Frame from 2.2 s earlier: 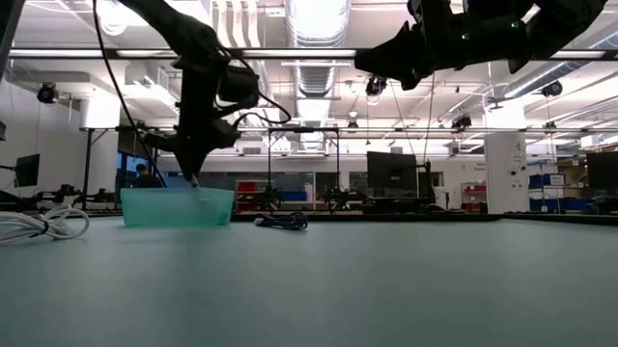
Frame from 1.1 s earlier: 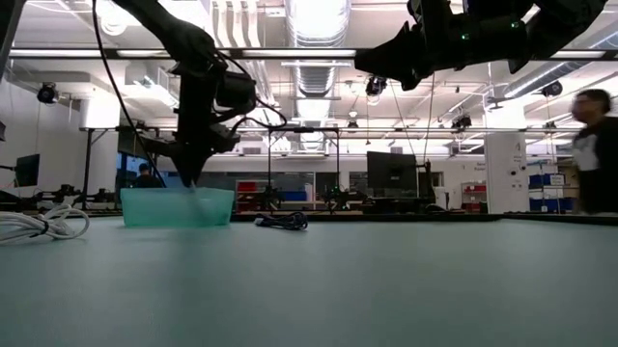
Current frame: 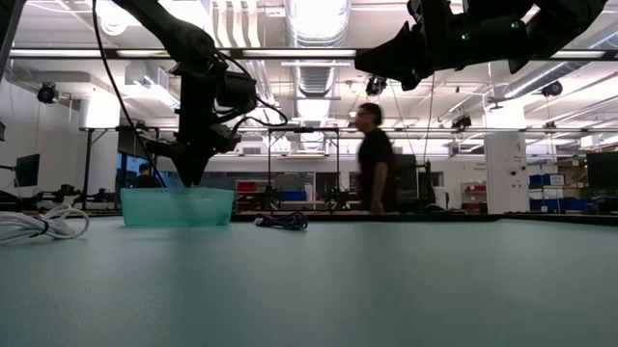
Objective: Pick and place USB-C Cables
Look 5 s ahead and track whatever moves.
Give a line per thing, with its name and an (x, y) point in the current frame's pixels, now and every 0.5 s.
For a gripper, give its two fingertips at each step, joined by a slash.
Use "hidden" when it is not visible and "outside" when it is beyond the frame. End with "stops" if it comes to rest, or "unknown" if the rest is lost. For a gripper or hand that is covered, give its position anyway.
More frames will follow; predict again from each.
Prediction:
black coiled cable: (282, 221) (282, 221) (282, 221) (282, 221) (282, 221) (282, 221) (282, 221) (282, 221) (282, 221) (282, 221) (287, 209)
robot's left gripper: (194, 182)/(188, 184) (203, 173)/(196, 177) (225, 141)/(225, 143) (218, 126)/(219, 124) (185, 113)/(184, 108) (172, 95)/(169, 91) (160, 73)/(158, 69) (160, 71)/(160, 67) (160, 72)/(160, 69) (162, 71)/(162, 67) (178, 58)/(181, 53)
robot's right gripper: (355, 61)/(355, 63) (355, 61)/(355, 63) (355, 65)/(355, 67) (355, 67)/(356, 70) (346, 64)/(347, 67) (298, 116)/(299, 117) (278, 171)/(280, 172) (285, 196)/(290, 197) (279, 205)/(291, 206) (284, 222)/(294, 220) (293, 226)/(293, 226)

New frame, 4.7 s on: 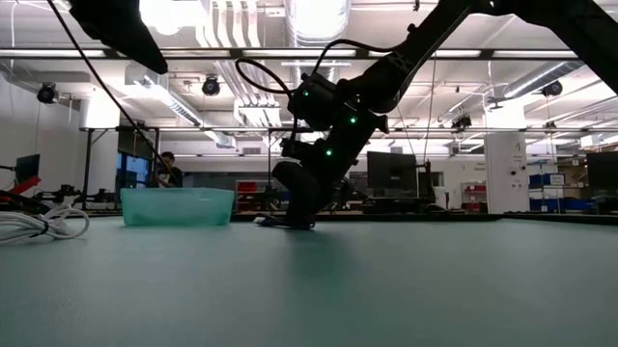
black coiled cable: (282, 221) (290, 203) (298, 184) (306, 109) (319, 56) (321, 49) (319, 43) (319, 42) (319, 42) (318, 44) (292, 51)
robot's left gripper: (164, 69)/(164, 66) (193, 53)/(196, 48) (233, 35)/(235, 26) (245, 5)/outside (252, 12)/outside (273, 35)/(281, 16) (286, 51)/(297, 34) (310, 52)/(321, 33) (319, 35)/(322, 30) (320, 34)/(321, 32) (303, 48)/(303, 47)
robot's right gripper: (286, 222)/(293, 221) (293, 225)/(293, 225) (298, 190)/(298, 190) (305, 99)/(305, 99) (325, 74)/(325, 74) (329, 73)/(329, 73) (325, 63)/(325, 63) (324, 60)/(324, 60) (324, 62)/(324, 62) (323, 63)/(323, 67) (326, 60)/(326, 71)

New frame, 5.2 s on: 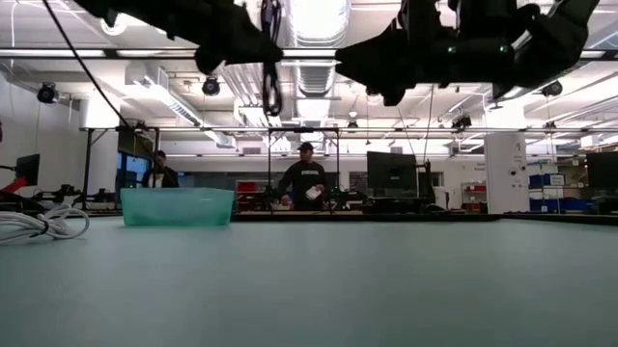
black coiled cable: (271, 56) (240, 80) (212, 115) (194, 150) (188, 166) (185, 180) (181, 192) (180, 196) (180, 198) stops
robot's left gripper: (279, 54)/(280, 53) (251, 80)/(252, 80) (219, 117)/(219, 117) (196, 154)/(196, 155) (190, 170)/(189, 170) (188, 185)/(187, 185) (185, 199)/(184, 200) (185, 202)/(184, 202) (190, 202)/(187, 202) (191, 193)/(187, 195) (214, 140)/(213, 143)
robot's right gripper: (334, 57)/(334, 67) (355, 60)/(355, 68) (356, 64)/(356, 71) (356, 66)/(357, 72) (356, 66)/(357, 73) (356, 68)/(357, 74) (357, 70)/(357, 76) stops

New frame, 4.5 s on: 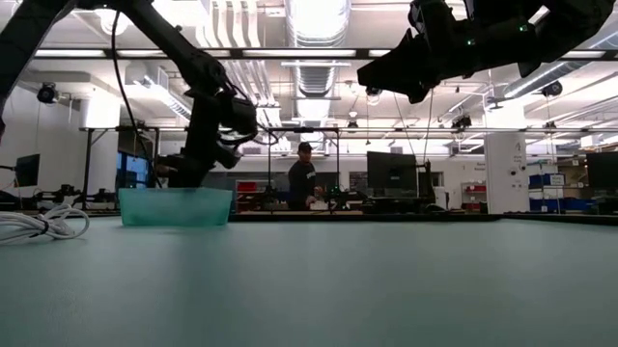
white coiled cable: (39, 225) (39, 225) (39, 225) (39, 225) (39, 225) (39, 225) (39, 225) (39, 225) (40, 225) (45, 225) (70, 206)
robot's left gripper: (191, 193)/(187, 195) (214, 140)/(213, 143) (222, 99)/(224, 100) (172, 110)/(175, 105) (66, 179)/(72, 177) (45, 195)/(50, 195) (40, 212)/(52, 214) (25, 234)/(37, 241) (27, 237)/(37, 242) (34, 239)/(36, 240) (62, 224)/(63, 224)

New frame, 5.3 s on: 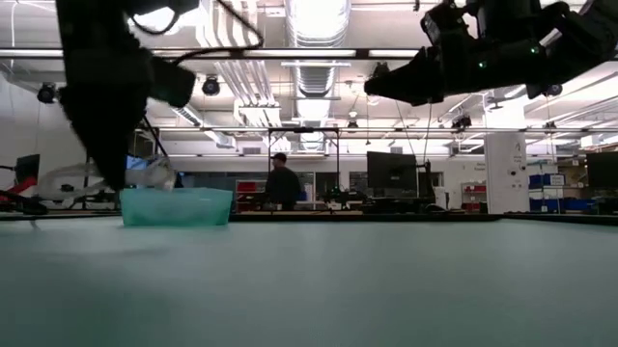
white coiled cable: (106, 179) (160, 152) (213, 121) (266, 86) (267, 91) (223, 129) (204, 143) (194, 149) (184, 158) (180, 177) (179, 187)
robot's left gripper: (114, 189)/(115, 189) (169, 158)/(169, 157) (196, 140)/(195, 139) (261, 100)/(260, 100) (272, 92)/(270, 94) (220, 131)/(219, 133) (193, 154)/(192, 155) (178, 157)/(177, 157) (179, 163)/(178, 162) (175, 180)/(174, 180) (175, 191)/(174, 190)
robot's right gripper: (362, 83)/(361, 86) (395, 78)/(393, 82) (420, 64)/(417, 69) stops

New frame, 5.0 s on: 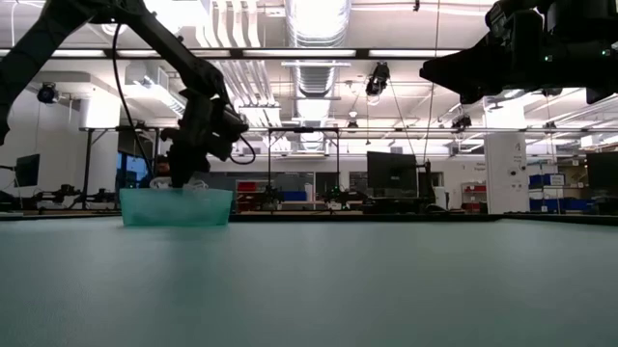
white coiled cable: (179, 187) (179, 194) (179, 196) stops
robot's left gripper: (175, 191)/(174, 190) (176, 196)/(175, 196) (174, 198)/(173, 197) (172, 202)/(170, 200) (179, 190)/(177, 189) (213, 146)/(212, 146) (223, 116)/(221, 116) (192, 122)/(189, 120) (179, 106)/(174, 102) (158, 77)/(150, 73) (128, 70)/(128, 70)
robot's right gripper: (422, 66)/(419, 71) (422, 66)/(419, 71) (422, 66)/(419, 71) (422, 66)/(419, 71) (422, 66)/(419, 71) (422, 66)/(419, 71) (422, 65)/(419, 69) (428, 62)/(426, 66) (440, 59)/(438, 63) (447, 63)/(445, 65) (455, 65)/(453, 67)

